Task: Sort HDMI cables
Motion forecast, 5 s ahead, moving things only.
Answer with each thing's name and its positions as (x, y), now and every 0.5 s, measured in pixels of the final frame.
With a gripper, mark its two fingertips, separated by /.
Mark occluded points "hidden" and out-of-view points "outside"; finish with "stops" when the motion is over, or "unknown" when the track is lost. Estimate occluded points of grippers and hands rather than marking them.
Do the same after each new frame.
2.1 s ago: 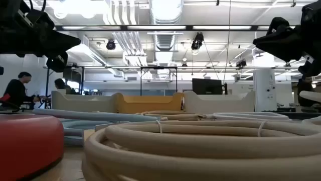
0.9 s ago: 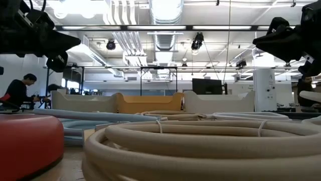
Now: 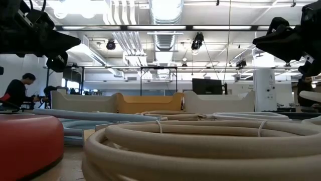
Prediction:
robot's left gripper: (78, 46)/(78, 46) (78, 46)/(78, 46) (78, 46)/(78, 46) (78, 46)/(78, 46) (78, 46)/(78, 46) (79, 46)/(79, 46) (81, 48)/(81, 48) (83, 37)/(80, 32) (83, 51)/(81, 48) (74, 72)/(70, 69) (54, 86)/(47, 85)
robot's right gripper: (256, 46)/(254, 43) (256, 46)/(254, 44) (256, 46)/(254, 44) (256, 46)/(254, 44) (256, 46)/(254, 44) (256, 46)/(254, 43) (256, 46)/(254, 43) (256, 43)/(254, 45) (251, 22)/(250, 23) (252, 22)/(249, 26) (249, 19)/(244, 24)

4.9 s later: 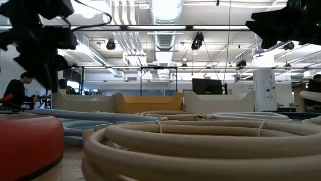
light blue coiled cable: hidden hidden hidden hidden hidden (16, 114) (15, 103) (61, 65) (88, 68) hidden hidden
robot's left gripper: (56, 88)/(51, 86) (44, 103)/(36, 104) (40, 113)/(32, 115) (18, 98)/(14, 99) (4, 120)/(2, 123) (13, 112)/(13, 112) (4, 94)/(4, 94) (65, 53)/(65, 53) (82, 55)/(82, 55) (79, 75)/(80, 76) (78, 85)/(81, 87)

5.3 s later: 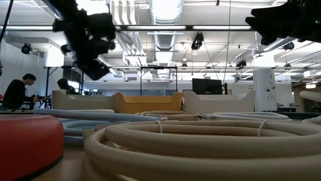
light blue coiled cable: (93, 126) (93, 126) (93, 126) (93, 126) (94, 124) (102, 100) (111, 71) (93, 77) (81, 92) (79, 97) (78, 99)
robot's left gripper: (91, 75)/(95, 78) (122, 62)/(123, 62) (130, 59)/(128, 55) (126, 102)/(122, 100) (115, 129)/(110, 130) (129, 97)/(128, 97) (116, 55)/(117, 55) (86, 59)/(88, 61) (74, 82)/(76, 84) (76, 75)/(81, 81) (95, 63)/(99, 67)
robot's right gripper: (249, 14)/(244, 20) (247, 20)/(242, 27) (242, 25)/(237, 32) (219, 31)/(217, 36) (202, 45)/(200, 49) (197, 42)/(195, 46) (197, 42)/(196, 46) (197, 42)/(196, 46) (197, 42)/(196, 46) (197, 42)/(196, 46) (201, 31)/(198, 37)

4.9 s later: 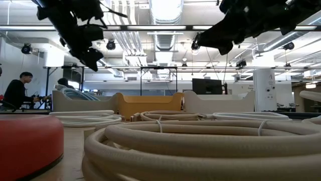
light blue coiled cable: hidden hidden hidden hidden (287, 98) (215, 65) (158, 74) (144, 90) (144, 91) (144, 89) (140, 88)
white coiled cable: (249, 119) (249, 119) (249, 119) (249, 119) (249, 119) (249, 119) (249, 119) (252, 119) (257, 119) stops
robot's left gripper: (91, 64)/(96, 68) (99, 54)/(102, 56) (97, 62)/(100, 65) (98, 63)/(101, 65) (98, 62)/(102, 65) (115, 53)/(118, 50) (126, 49)/(129, 42) (128, 74)/(131, 69) (131, 76)/(133, 73) (131, 72)/(132, 71) (128, 68)/(130, 63)
robot's right gripper: (200, 37)/(197, 43) (250, 58)/(245, 65) outside outside (317, 107)/(317, 107) (216, 41)/(216, 41) (161, 57)/(161, 56) (141, 69)/(141, 68) (142, 67)/(143, 66) (143, 64)/(143, 63) (142, 63)/(142, 62)

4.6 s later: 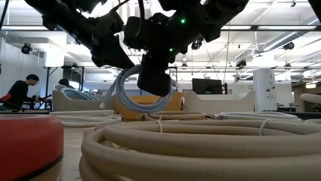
light blue coiled cable: (143, 89) (140, 87) (136, 83) (133, 81) (118, 74) (92, 71) (88, 88) (87, 91) (82, 94) stops
robot's left gripper: (131, 71)/(132, 69) (128, 69)/(129, 64) (126, 72)/(127, 67) (127, 72)/(127, 71) (116, 63)/(117, 62) (87, 63)/(88, 62) (87, 84)/(88, 84) (80, 90)/(83, 91) (74, 71)/(79, 74) (98, 63)/(100, 61) (100, 83)/(98, 81)
robot's right gripper: (142, 64)/(143, 63) (140, 62)/(141, 62) (140, 61)/(140, 61) (138, 60)/(139, 56) (139, 50)/(143, 44) (178, 54)/(181, 52) (199, 42)/(200, 43) (207, 41)/(207, 45) (205, 33)/(205, 38) stops

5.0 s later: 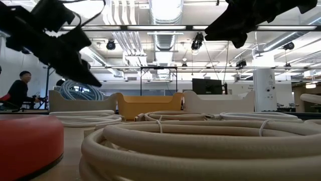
white coiled cable: (85, 119) (85, 119) (90, 117) (101, 102) (127, 74) (148, 73) (149, 92) (150, 101) (152, 102) stops
white coiled cable: (258, 119) (258, 119) (258, 119) (258, 119) (258, 119) (258, 119) (258, 119) (258, 119) (258, 119) (256, 119) (248, 118)
tan coiled cable: (174, 118) (174, 118) (174, 118) (174, 118) (174, 118) (174, 118) (174, 118) (174, 118) (174, 118) (173, 118) (166, 118)
robot's left gripper: (100, 83)/(98, 81) (112, 92)/(110, 95) (104, 118)/(101, 124) (109, 113)/(108, 113) (130, 62)/(130, 63) (144, 66)/(145, 67) (142, 88)/(142, 89) (144, 79)/(147, 85) (142, 69)/(147, 74) (149, 59)/(154, 63) (148, 51)/(153, 54)
robot's right gripper: (205, 33)/(205, 38) (204, 32)/(204, 37) (204, 32)/(204, 37) (205, 31)/(205, 37) (205, 31)/(205, 37) (204, 31)/(204, 36) (205, 31)/(204, 36) (206, 35)/(206, 39) (233, 66)/(233, 71) (245, 85)/(245, 89) (247, 126)/(247, 127)

